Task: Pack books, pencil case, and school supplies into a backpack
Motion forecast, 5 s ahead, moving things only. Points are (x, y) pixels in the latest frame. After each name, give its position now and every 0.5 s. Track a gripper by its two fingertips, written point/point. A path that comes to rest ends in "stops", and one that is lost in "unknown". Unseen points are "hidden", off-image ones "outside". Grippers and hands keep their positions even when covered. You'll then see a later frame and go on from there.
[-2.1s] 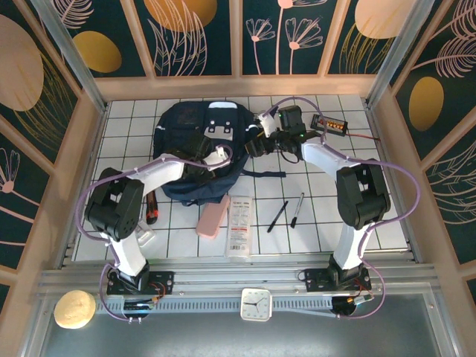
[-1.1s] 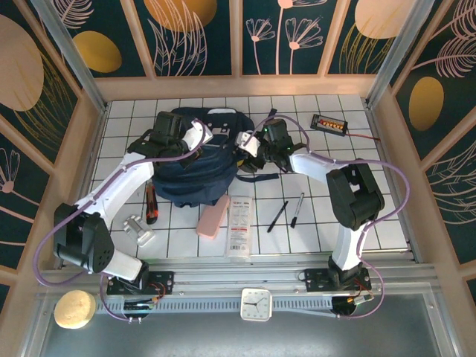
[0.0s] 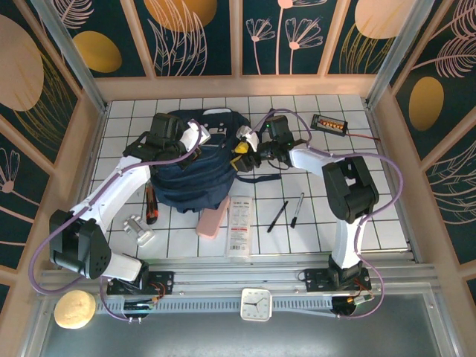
navy blue backpack: (199, 158) (199, 159) (202, 158) (206, 154) (209, 151) (212, 152) (212, 152) (213, 151) (219, 157) stops
left gripper: (196, 160)/(193, 164) (197, 160)/(194, 164) (205, 159)/(201, 163) (216, 155)/(212, 159) (219, 150)/(216, 154) (219, 148)/(216, 152) (218, 147)/(216, 150) (220, 144)/(218, 147) (223, 150)/(219, 155) (233, 176)/(225, 186) (235, 176)/(228, 185)
right gripper: (231, 161)/(238, 172) (232, 157)/(237, 164) (235, 160)/(239, 165) (233, 164)/(236, 168) (231, 163)/(234, 169) (241, 168)/(245, 176) (237, 162)/(245, 174) (242, 161)/(247, 169) (249, 169)/(252, 174) (246, 167)/(250, 172) (248, 163)/(251, 168)

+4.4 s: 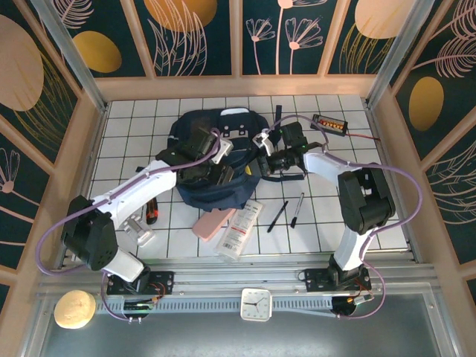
navy blue backpack: (218, 158) (217, 156) (220, 150) (222, 145) (224, 142) (225, 143) (225, 144) (225, 144) (225, 144) (228, 147) (227, 148)
left gripper: (233, 176)/(225, 186) (234, 177)/(227, 186) (238, 172)/(231, 180) (241, 168)/(236, 174) (243, 162)/(239, 167) (241, 156)/(238, 160) (237, 152)/(234, 155) (236, 151)/(233, 154) (232, 148)/(229, 152) (226, 149)/(222, 154) (244, 165)/(235, 174)
right gripper: (246, 168)/(250, 173) (248, 163)/(251, 168) (250, 162)/(253, 168) (252, 162)/(255, 167) (260, 152)/(263, 159) (265, 141)/(269, 151) (256, 148)/(262, 158) (254, 147)/(259, 154) (256, 147)/(260, 152) (262, 153)/(266, 158) (261, 154)/(265, 159)

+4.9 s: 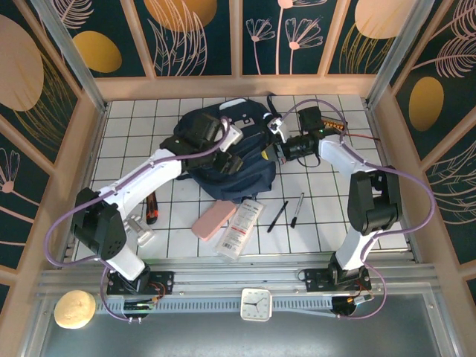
navy blue backpack: (228, 147) (227, 149) (226, 150) (225, 151) (223, 152) (221, 152) (219, 151) (216, 150) (206, 146) (203, 149) (203, 150)
left gripper: (243, 166)/(234, 176) (246, 163)/(240, 170) (247, 161)/(242, 165) (243, 159)/(238, 162) (240, 157)/(236, 161) (237, 156)/(233, 160) (235, 155)/(232, 159) (234, 155)/(230, 158) (222, 152)/(219, 156) (220, 155)/(216, 159) (219, 155)/(216, 159)
right gripper: (262, 153)/(266, 158) (259, 155)/(263, 160) (261, 150)/(265, 156) (263, 142)/(268, 150) (255, 144)/(261, 151) (249, 145)/(255, 152) (251, 143)/(256, 149) (253, 141)/(257, 147) (258, 141)/(263, 148) (247, 141)/(253, 151) (239, 142)/(247, 151)

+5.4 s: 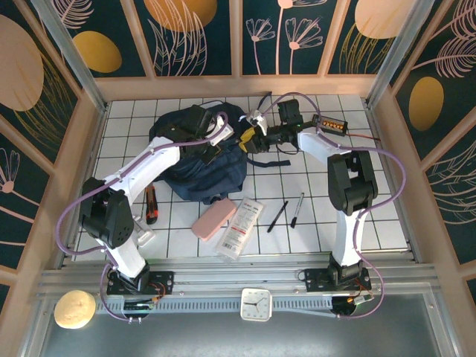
navy blue backpack: (203, 150) (203, 150) (203, 150) (203, 149) (204, 148) (204, 148) (208, 141) (211, 137) (212, 142) stops
left gripper: (219, 155)/(216, 159) (219, 155)/(216, 159) (229, 161)/(221, 168) (232, 168)/(223, 177) (227, 176)/(219, 186) (222, 183)/(215, 194) (219, 174)/(212, 186) (216, 161)/(209, 173) (213, 161)/(207, 172) (248, 156)/(238, 166) (261, 150)/(254, 157)
right gripper: (239, 144)/(245, 152) (241, 144)/(245, 149) (240, 149)/(244, 154) (236, 154)/(241, 160) (229, 161)/(236, 168) (223, 167)/(231, 175) (226, 151)/(235, 160) (235, 130)/(242, 139) (239, 125)/(245, 134) (262, 133)/(266, 145) (267, 139)/(272, 151)

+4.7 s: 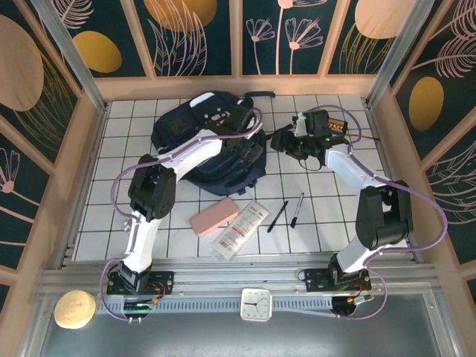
left gripper: (262, 154)/(251, 164) (261, 147)/(255, 152) (253, 132)/(250, 136) (247, 123)/(245, 128) (241, 117)/(239, 122) (210, 95)/(209, 103) (190, 91)/(188, 102) (226, 128)/(220, 138) (252, 156)/(245, 165) (241, 149)/(236, 155) (234, 145)/(231, 149)
right gripper: (271, 137)/(274, 150) (264, 140)/(270, 153) (256, 139)/(265, 153) (250, 135)/(262, 149) (249, 139)/(259, 149) (254, 152)/(258, 156) (258, 155)/(261, 159) (259, 151)/(262, 155) (255, 156)/(259, 161) (234, 197)/(242, 205) (222, 217)/(230, 228)

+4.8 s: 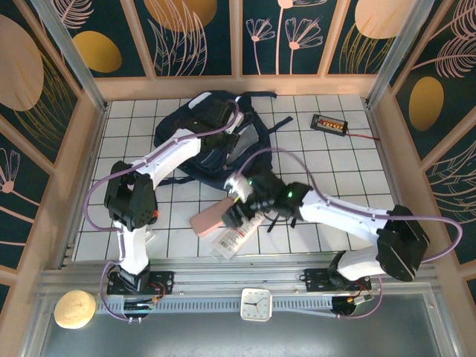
navy blue backpack: (214, 141) (213, 140) (212, 139) (212, 139) (212, 139) (212, 139) (212, 139) (215, 142) (219, 145) (224, 153) (221, 152)
pink pencil case: (214, 216) (214, 216) (214, 216) (214, 216) (214, 217) (216, 217) (225, 187) (240, 163) (248, 145) (236, 148) hidden
left gripper: (235, 145)/(232, 150) (232, 144)/(230, 149) (229, 143)/(227, 148) (228, 143)/(226, 147) (228, 143)/(226, 147) (228, 141)/(225, 146) (228, 140)/(225, 144) (226, 139)/(224, 143) (225, 141)/(222, 145) (225, 151)/(223, 155) (229, 153)/(227, 157)
right gripper: (223, 219)/(234, 228) (220, 215)/(225, 227) (216, 211)/(217, 226) (214, 210)/(213, 229) (213, 211)/(214, 234) (213, 210)/(215, 230) (221, 183)/(220, 200) (235, 156)/(242, 173) (244, 135)/(257, 152) (240, 139)/(249, 158) (244, 163)/(251, 179)

